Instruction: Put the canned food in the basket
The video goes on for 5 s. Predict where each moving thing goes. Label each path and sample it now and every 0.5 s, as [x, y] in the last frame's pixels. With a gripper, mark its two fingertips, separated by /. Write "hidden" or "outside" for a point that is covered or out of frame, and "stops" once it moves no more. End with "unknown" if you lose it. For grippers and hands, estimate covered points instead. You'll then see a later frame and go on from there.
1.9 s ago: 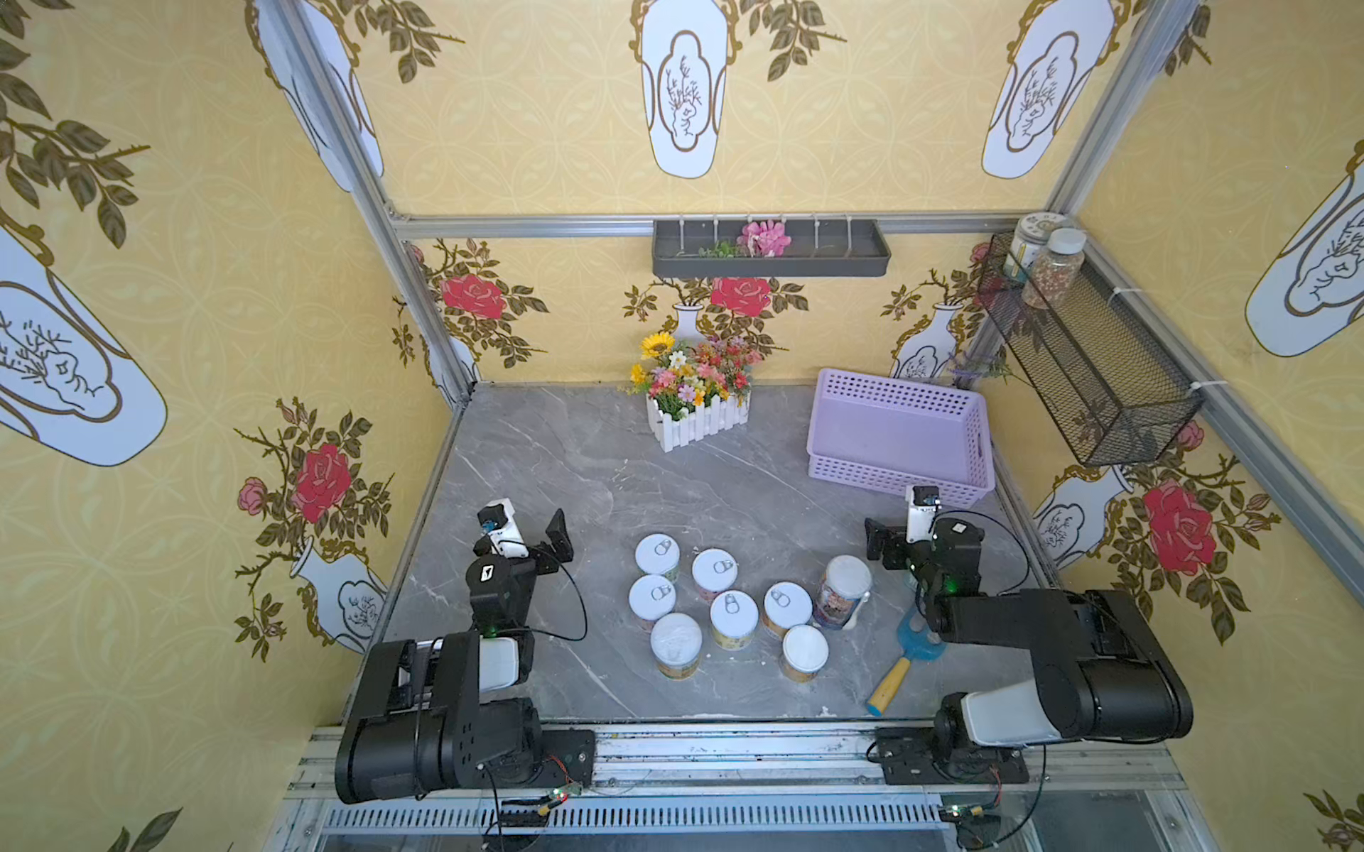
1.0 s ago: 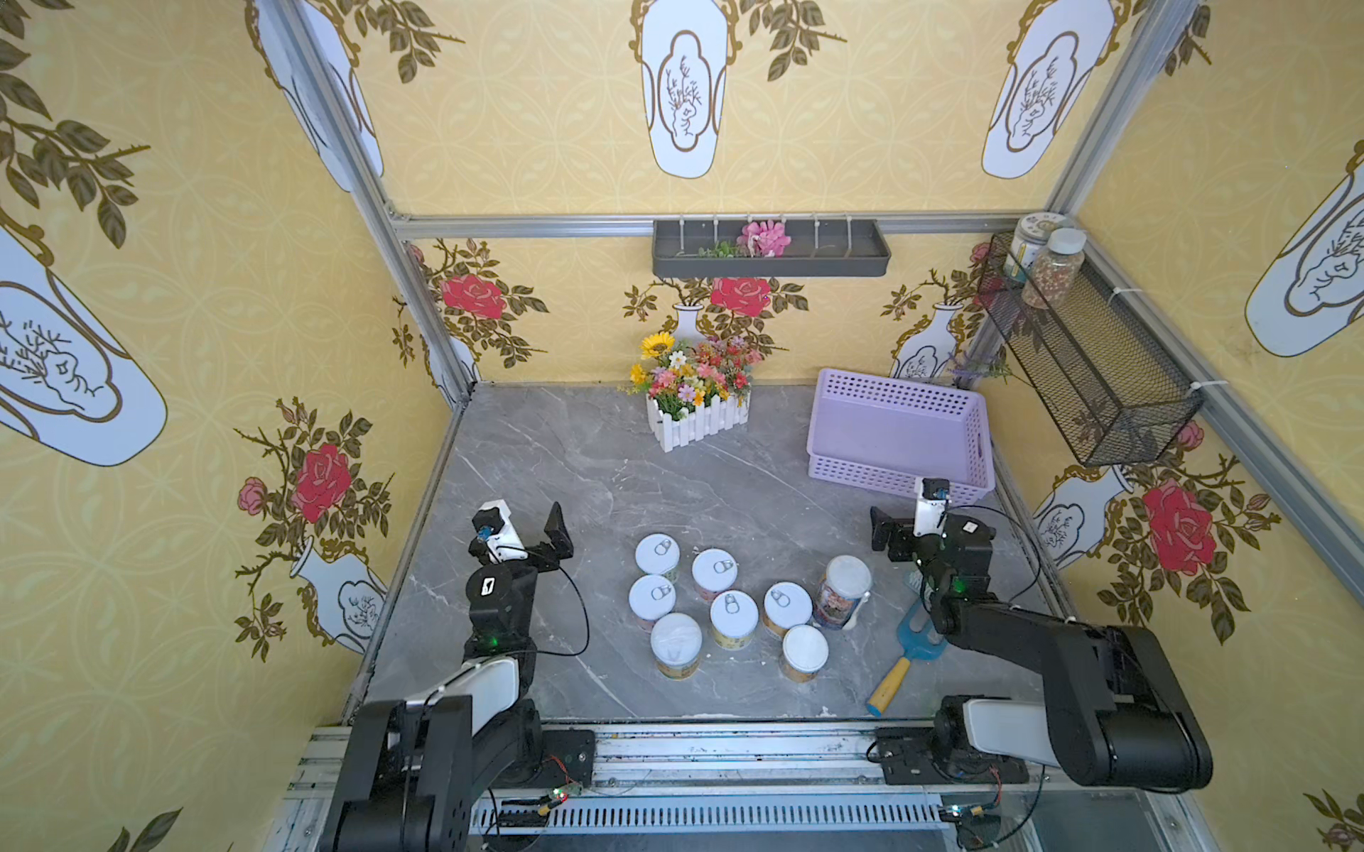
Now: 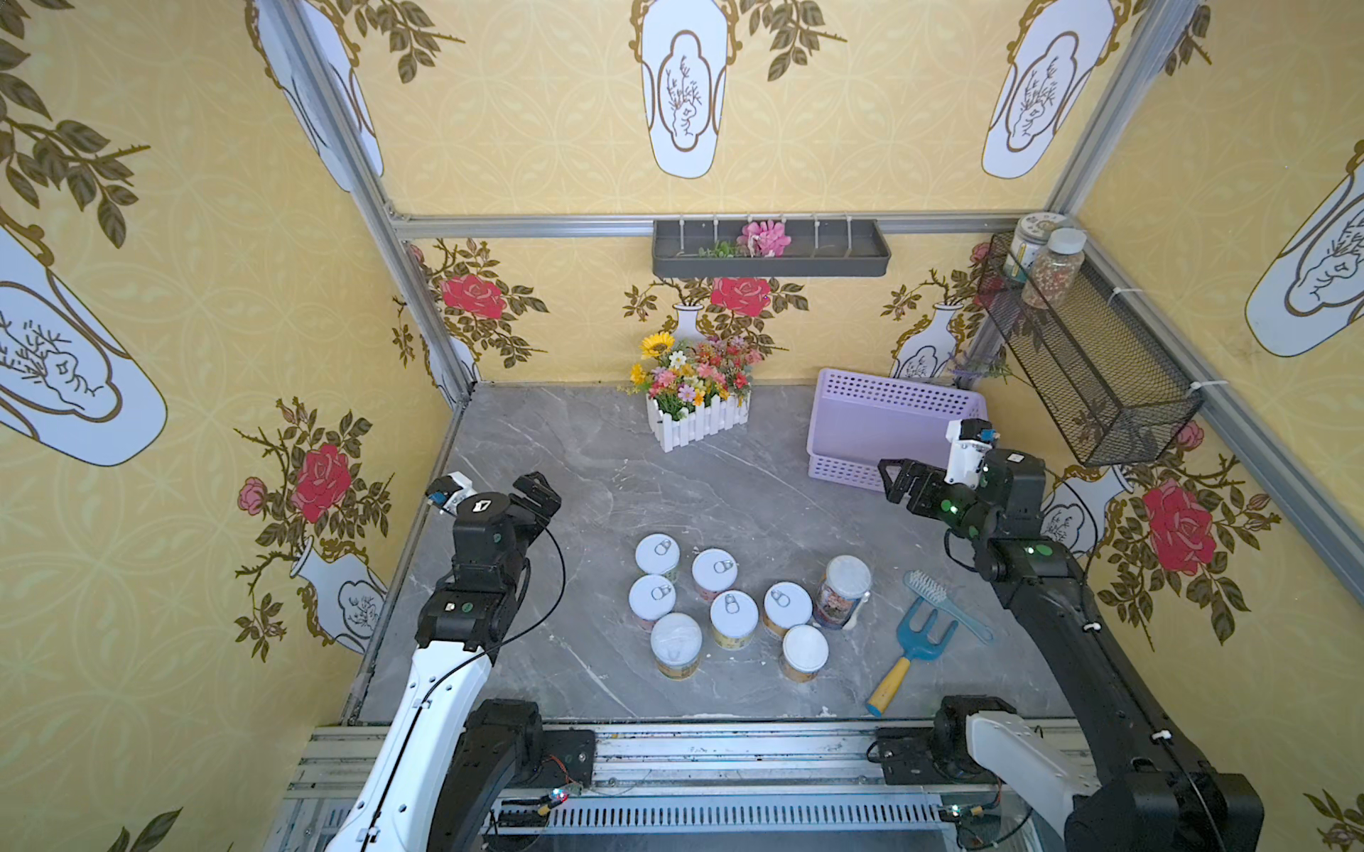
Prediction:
purple plastic basket: [899, 437] [899, 437] [899, 437] [893, 438] [873, 448] [828, 468] [793, 481] [780, 486] stops
robot's left gripper: [504, 517]/[540, 475] [584, 512]/[627, 485] [627, 513]/[665, 489] [612, 515]/[644, 485] [603, 525]/[638, 493] [599, 521]/[636, 490] [588, 522]/[621, 487] [652, 488]/[696, 469] [683, 481]/[728, 466] [674, 482]/[722, 472] [675, 492]/[723, 482]
robot's right gripper: [880, 464]/[925, 477] [848, 457]/[894, 474] [807, 434]/[852, 445] [779, 440]/[821, 448] [743, 467]/[787, 466] [694, 508]/[740, 500] [645, 531]/[692, 521] [774, 487]/[826, 492] [841, 482]/[890, 497] [832, 485]/[877, 501] [804, 490]/[850, 500]

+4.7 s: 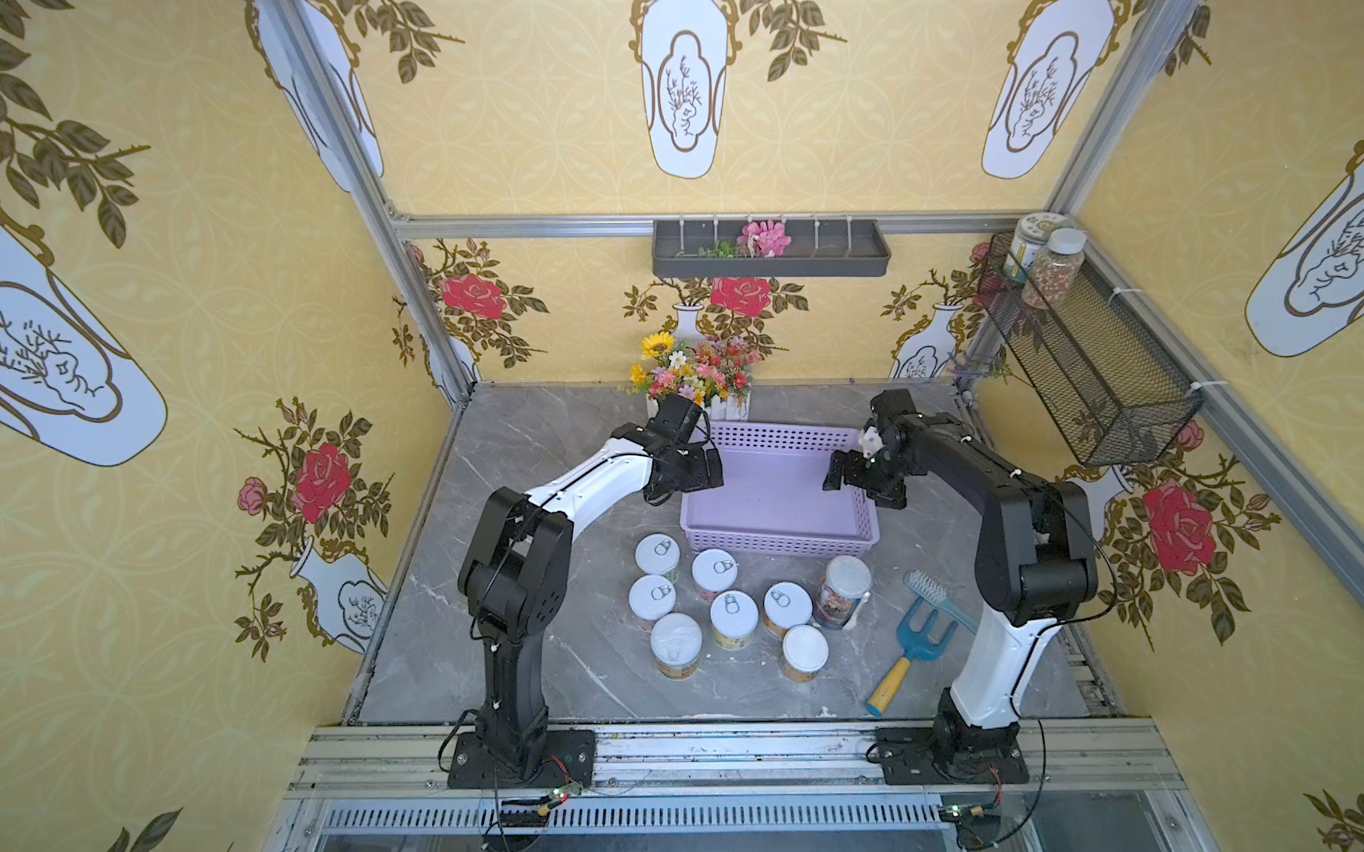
purple plastic basket: [780, 486] [768, 488] [756, 491] [744, 494] stops
tall can with spoon: [842, 592] [842, 592] [842, 592] [842, 592] [842, 592] [842, 592] [842, 592] [842, 592] [843, 593] [842, 560] [835, 503]
robot's left gripper: [669, 486]/[718, 476] [669, 498]/[717, 490] [650, 507]/[700, 498] [618, 495]/[672, 482] [673, 526]/[727, 525] [724, 564]/[773, 575] [725, 565]/[775, 578] [723, 567]/[772, 580] [723, 568]/[772, 581] [712, 551]/[761, 558] [692, 513]/[738, 511]
robot's right gripper: [824, 487]/[869, 502] [796, 497]/[842, 504] [787, 498]/[834, 505] [808, 489]/[861, 497] [800, 539]/[860, 537] [823, 573]/[885, 577] [816, 579]/[877, 584] [819, 581]/[871, 583] [824, 583]/[866, 584] [842, 564]/[887, 566] [820, 488]/[863, 492]

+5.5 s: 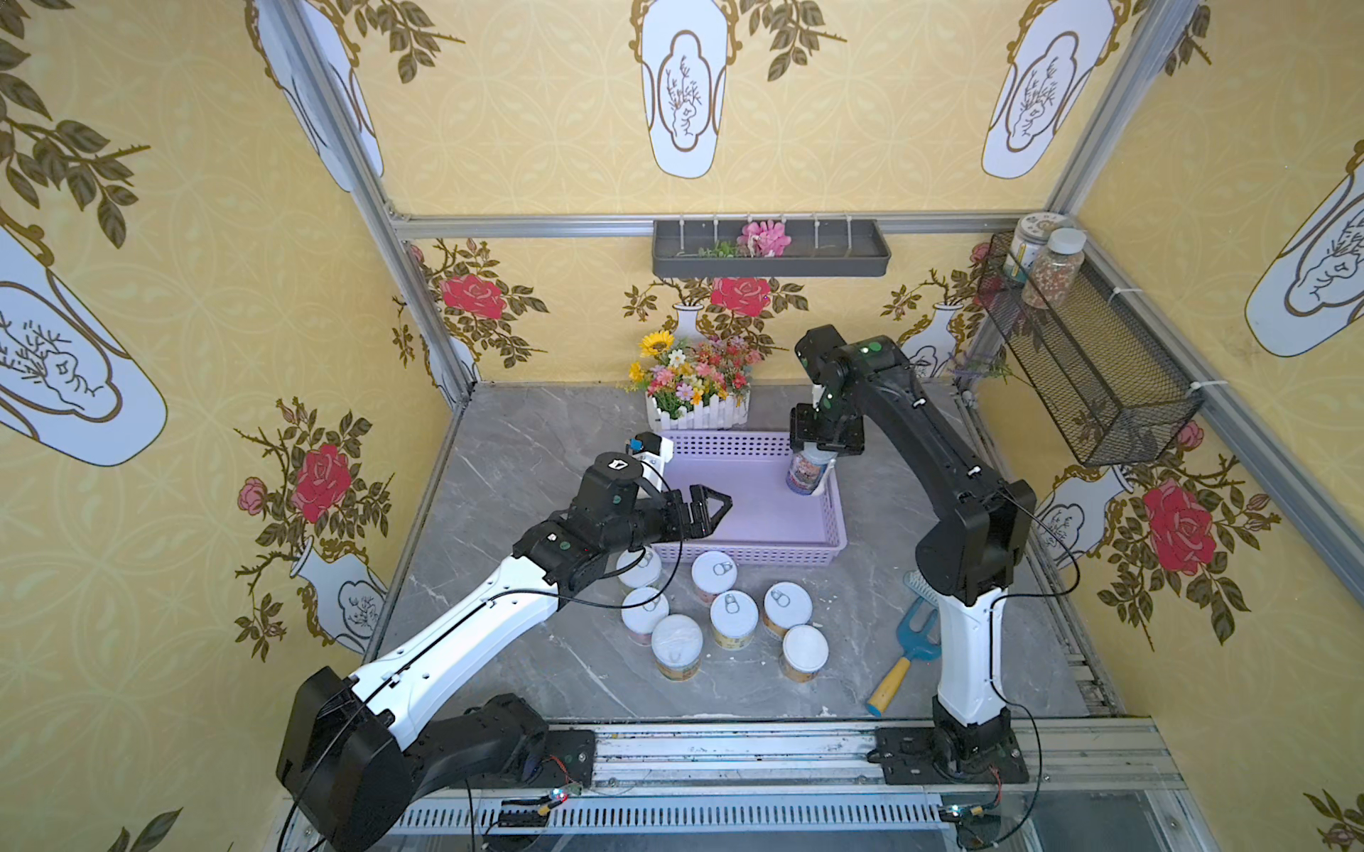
robot's left gripper: [686, 508]/[730, 501] [681, 492]/[722, 484] [678, 498]/[720, 492] [677, 502]/[720, 495] [662, 509]/[707, 500] [662, 528]/[717, 529] [643, 587]/[695, 578] [615, 582]/[652, 552] [588, 586]/[623, 549] [546, 605]/[595, 573] [539, 614]/[594, 590]
robot's right gripper: [797, 449]/[835, 452] [785, 443]/[820, 446] [789, 442]/[824, 445] [793, 438]/[828, 443] [784, 436]/[832, 442] [781, 442]/[835, 441] [758, 516]/[815, 509] [696, 605]/[747, 576] [669, 649]/[718, 613] [658, 656]/[707, 622] [648, 655]/[699, 622]

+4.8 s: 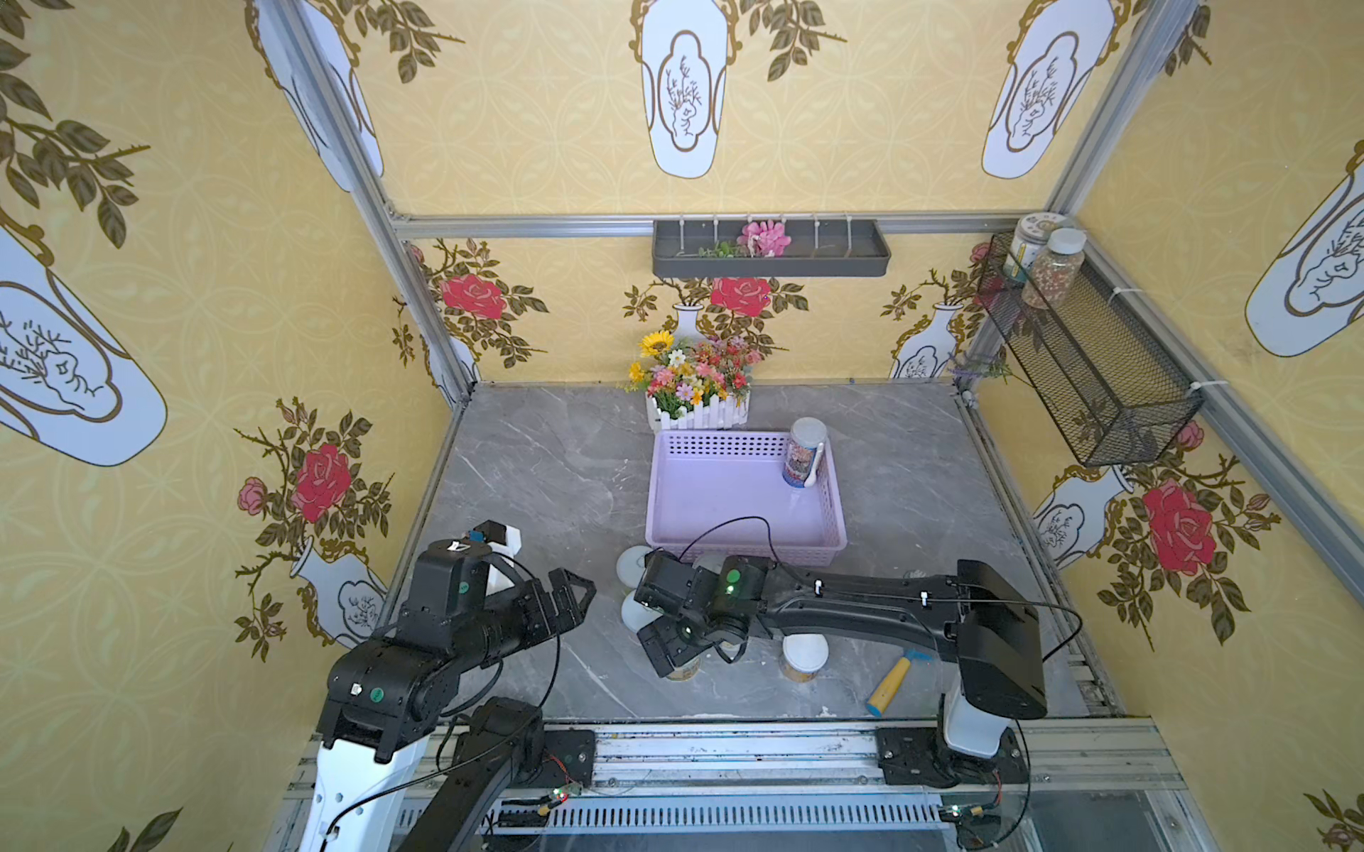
large yellow can: [676, 645] [677, 647] [678, 648] [689, 636] [722, 604] [776, 543] [793, 503] [790, 486] [798, 484] stops
robot's left gripper: [541, 612]/[595, 587] [535, 614]/[591, 589] [535, 614]/[591, 589] [537, 609]/[593, 584] [572, 562]/[620, 543] [641, 546]/[689, 540] [672, 537]/[722, 535] stops
robot's right gripper: [651, 654]/[701, 622] [651, 657]/[699, 624] [655, 657]/[698, 626] [661, 657]/[701, 628] [697, 604]/[743, 586] [758, 543]/[805, 536] [775, 499]/[817, 489] [768, 490]/[804, 474] [779, 489]/[814, 470] [783, 496]/[818, 476] [783, 498]/[826, 473]

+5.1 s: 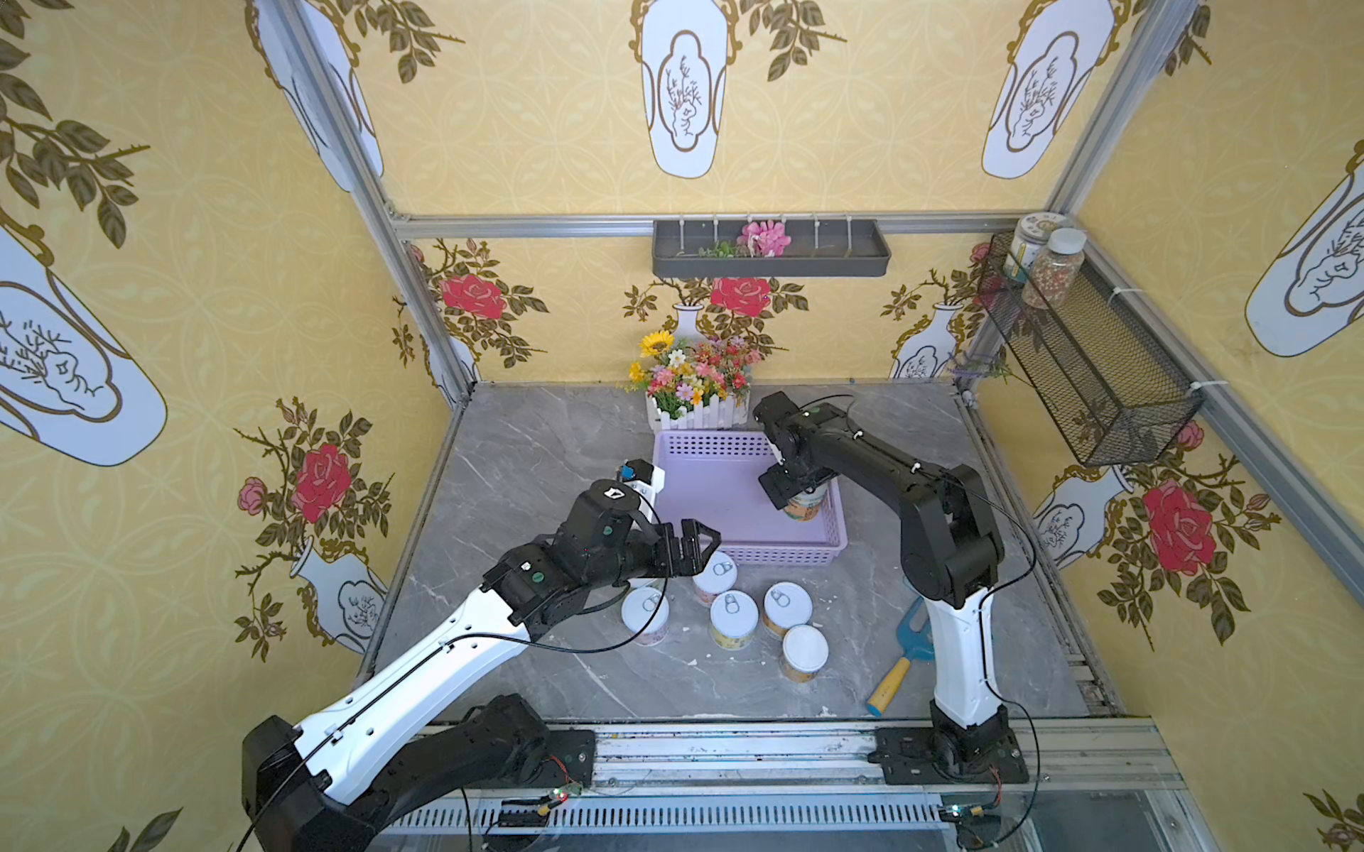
small orange can with white lid: [804, 652] [804, 652] [804, 652] [804, 652] [804, 652] [804, 652] [804, 652] [807, 653] [813, 639] [824, 599] [807, 529]
robot's left gripper: [671, 542]/[720, 539] [673, 544]/[727, 543] [696, 586]/[751, 595] [698, 640]/[745, 643] [710, 657]/[759, 664] [711, 652]/[760, 659] [713, 651]/[763, 658] [715, 651]/[765, 658] [720, 642]/[770, 650] [703, 596]/[748, 595] [704, 580]/[745, 575]
robot's right gripper: [783, 497]/[826, 473] [784, 497]/[830, 475] [784, 544]/[840, 532] [780, 622]/[840, 608] [773, 643]/[832, 634] [781, 658]/[835, 651] [782, 655]/[832, 649] [784, 656]/[829, 651] [791, 648]/[834, 642] [800, 600]/[845, 591] [787, 529]/[829, 523]

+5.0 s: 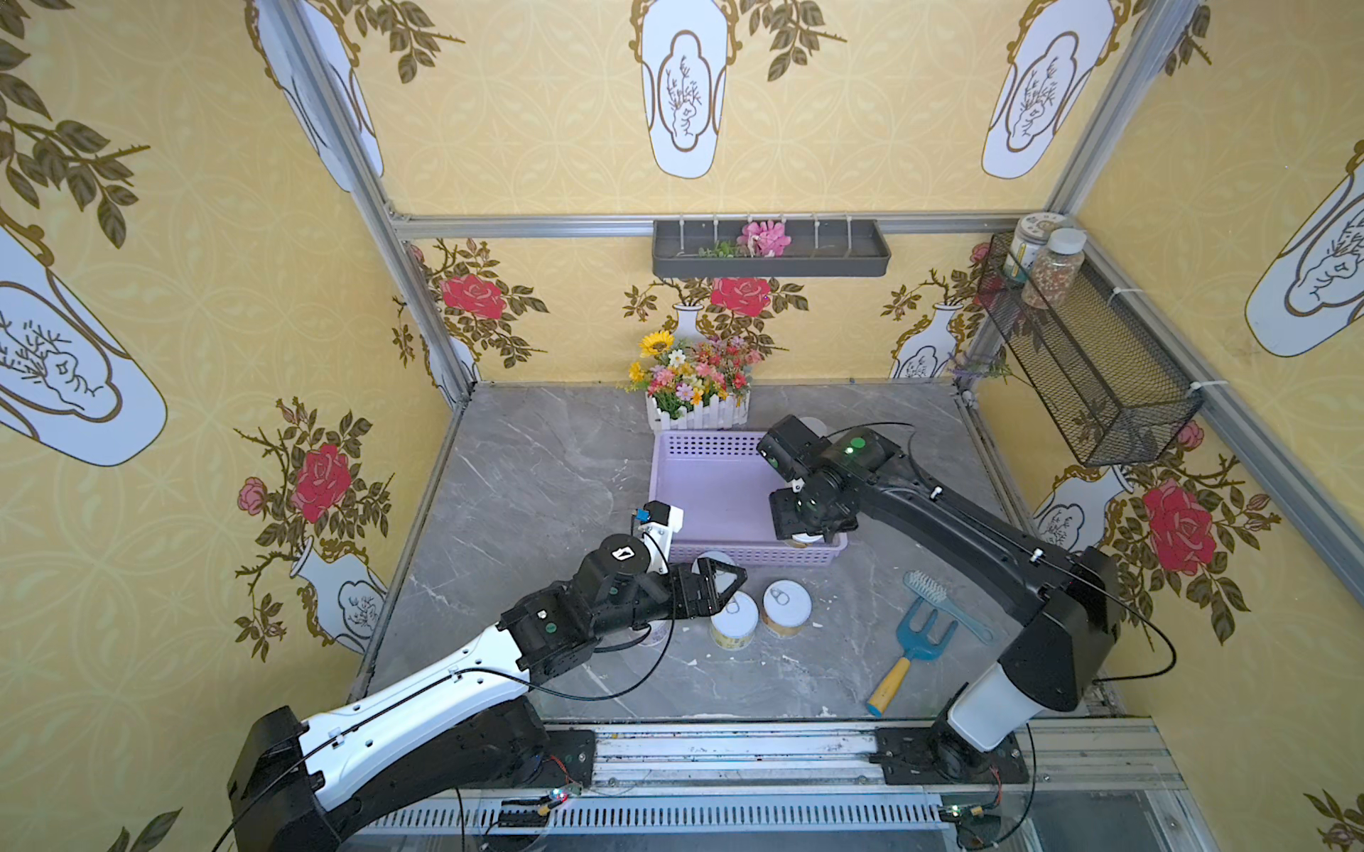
small orange can with white lid: [806, 524] [782, 507] [792, 512] [804, 518] [807, 522] [808, 525] [808, 526] [808, 526] hidden hidden hidden
robot's left gripper: [704, 579]/[745, 575] [695, 579]/[734, 572] [691, 576]/[729, 568] [693, 578]/[731, 569] [692, 578]/[730, 570] [686, 579]/[726, 572] [677, 567]/[725, 561] [654, 566]/[710, 561] [617, 581]/[675, 570] [610, 579]/[665, 569] [614, 570]/[667, 564]
robot's right gripper: [783, 525]/[826, 520] [765, 509]/[804, 505] [773, 516]/[812, 514] [792, 526]/[830, 524] [792, 526]/[830, 525] [786, 524]/[833, 523] [786, 517]/[843, 519] [770, 562]/[828, 557] [733, 572]/[787, 564] stops

